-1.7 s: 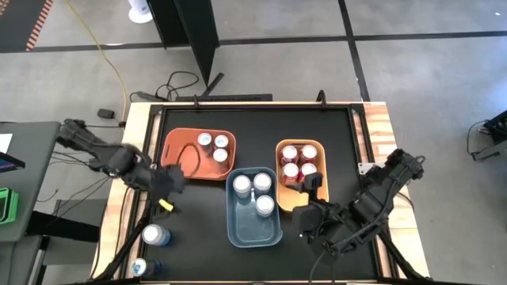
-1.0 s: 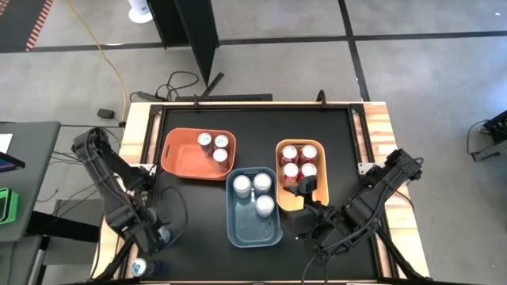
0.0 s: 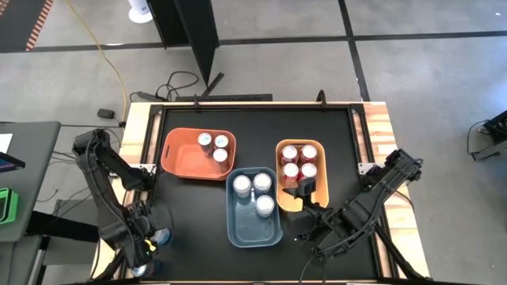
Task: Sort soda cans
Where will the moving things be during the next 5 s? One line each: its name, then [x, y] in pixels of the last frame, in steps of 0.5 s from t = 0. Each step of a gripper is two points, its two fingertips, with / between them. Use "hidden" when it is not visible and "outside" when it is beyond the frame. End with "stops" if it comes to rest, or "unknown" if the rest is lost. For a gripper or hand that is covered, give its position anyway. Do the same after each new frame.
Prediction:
light blue soda can: [159, 236] [159, 235] [158, 235] [177, 230] [206, 216] [236, 210] [243, 208] stops
left gripper: [164, 226]/[156, 247] [164, 227]/[158, 245] [164, 227]/[158, 244] [182, 222]/[174, 238] [212, 208]/[202, 225] [239, 202]/[231, 219] [247, 200]/[239, 217] [247, 198]/[239, 215] [247, 197]/[240, 215] [247, 196]/[240, 216] [241, 197]/[232, 220]

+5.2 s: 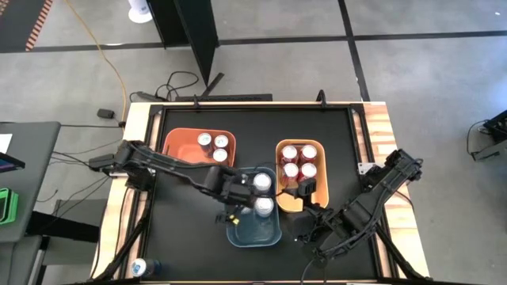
left gripper: [238, 199]/[227, 222] [184, 236]/[165, 254] [160, 259]/[138, 274] [158, 261]/[134, 277] [159, 260]/[137, 278] [157, 260]/[139, 277] [155, 260]/[141, 276] [156, 261]/[144, 276] [166, 264]/[153, 278] [176, 267]/[162, 280] [189, 255]/[175, 267]
right gripper: [282, 190]/[288, 220] [282, 190]/[288, 220] [280, 187]/[286, 218] [278, 183]/[283, 212] [278, 179]/[281, 208] [277, 180]/[280, 208] [277, 181]/[280, 210] [277, 182]/[280, 211] [278, 183]/[281, 211] stops

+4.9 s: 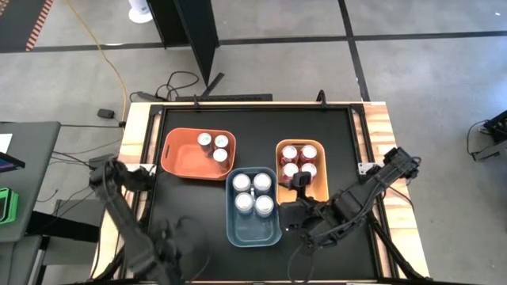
dark blue soda can: hidden [207, 203] [198, 167] [177, 168] [185, 157] [197, 157] [202, 155] stops
left gripper: [184, 270]/[169, 281] [212, 195]/[202, 211] [202, 159]/[199, 176] [181, 161]/[178, 177] [187, 150]/[188, 165] [199, 150]/[200, 165] [203, 148]/[204, 164] stops
right gripper: [278, 184]/[281, 212] [284, 193]/[289, 222] [288, 199]/[292, 226] [292, 203]/[295, 229] stops

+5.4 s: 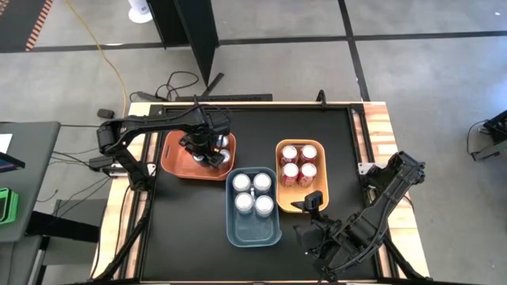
left gripper: [203, 150]/[204, 166] [204, 151]/[205, 167] [206, 152]/[207, 169] [206, 151]/[208, 169] [201, 148]/[203, 169] [193, 149]/[193, 169] [195, 165]/[184, 185] [198, 188]/[183, 206] [198, 198]/[183, 213] [197, 192]/[188, 215] [195, 170]/[196, 199]
right gripper: [291, 203]/[294, 226] [291, 203]/[294, 226] [291, 203]/[294, 226] [291, 203]/[294, 226] [291, 204]/[294, 227] [290, 205]/[292, 228] [291, 211]/[292, 229] [287, 224]/[292, 236] [276, 226]/[284, 238] [255, 211]/[266, 230] [241, 177]/[257, 195]

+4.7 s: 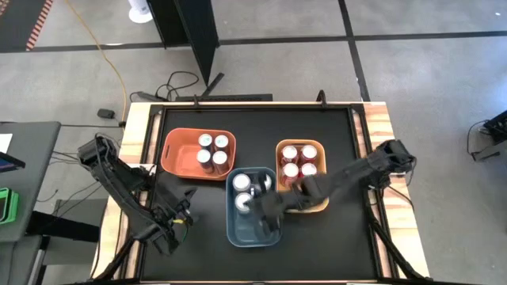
light blue soda can: [244, 204] [244, 204] [244, 204] [244, 204] [244, 204] [244, 204] [244, 204] [244, 204] [244, 205] [242, 208] [238, 213]
blue plastic tray: [253, 207] [253, 207] [253, 207] [253, 207] [253, 207] [253, 207] [253, 207] [253, 207] [253, 208] [250, 212] [245, 219]
light blue soda can: [262, 185] [262, 185] [262, 185] [262, 185] [262, 185] [262, 185] [262, 185] [262, 185] [262, 186] [261, 190] [260, 199]
light blue soda can: [265, 207] [265, 207] [265, 207] [265, 207] [265, 207] [265, 207] [265, 207] [265, 207] [264, 207] [261, 211] [257, 220]
left gripper: [196, 188]/[193, 216] [195, 158]/[198, 187] [190, 141]/[194, 170] [184, 133]/[184, 161] [181, 131]/[180, 156] [193, 140]/[198, 161] [208, 155]/[222, 174] [208, 166]/[227, 196] [204, 175]/[222, 209] [211, 187]/[221, 210] [210, 190]/[220, 204]
right gripper: [245, 203]/[258, 224] [238, 160]/[256, 175] [235, 146]/[255, 158] [234, 152]/[254, 162] [239, 153]/[258, 164] [251, 158]/[265, 172] [260, 166]/[272, 182] [260, 165]/[271, 181] [259, 169]/[269, 182] [258, 173]/[266, 184] [257, 181]/[263, 193]

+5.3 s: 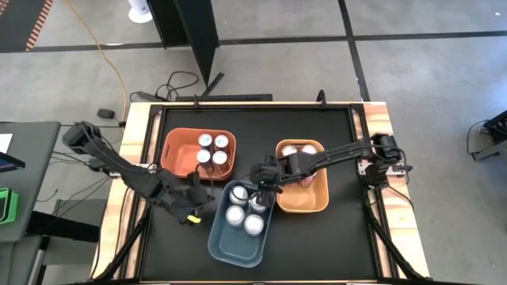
light blue soda can: [235, 216] [234, 217] [233, 216] [232, 215] [228, 214] [224, 212] [221, 211] [221, 211] [221, 211] [222, 206] [223, 202]
blue plastic tray: [242, 224] [241, 226] [240, 224] [238, 223] [233, 223] [227, 223] [223, 222] [221, 222] [220, 222] [220, 215] [219, 210]
light blue soda can: [258, 204] [257, 206] [257, 205] [257, 205] [253, 210] [250, 215] stops
light blue soda can: [253, 225] [253, 226] [252, 226] [250, 226] [242, 228] [233, 230] [227, 231] [227, 231] [227, 231] [225, 226] [223, 222]
left gripper: [200, 180]/[215, 199] [189, 190]/[200, 234] [197, 198]/[206, 235] [205, 205]/[212, 237] [202, 206]/[205, 236] [199, 207]/[198, 235] [198, 211]/[198, 232] [200, 220]/[208, 227] [204, 231]/[218, 230] [195, 225]/[207, 225] [185, 216]/[196, 217]
right gripper: [255, 188]/[261, 200] [254, 188]/[261, 202] [255, 188]/[261, 201] [255, 188]/[261, 201] [255, 194]/[261, 207] [254, 200]/[261, 213] stops

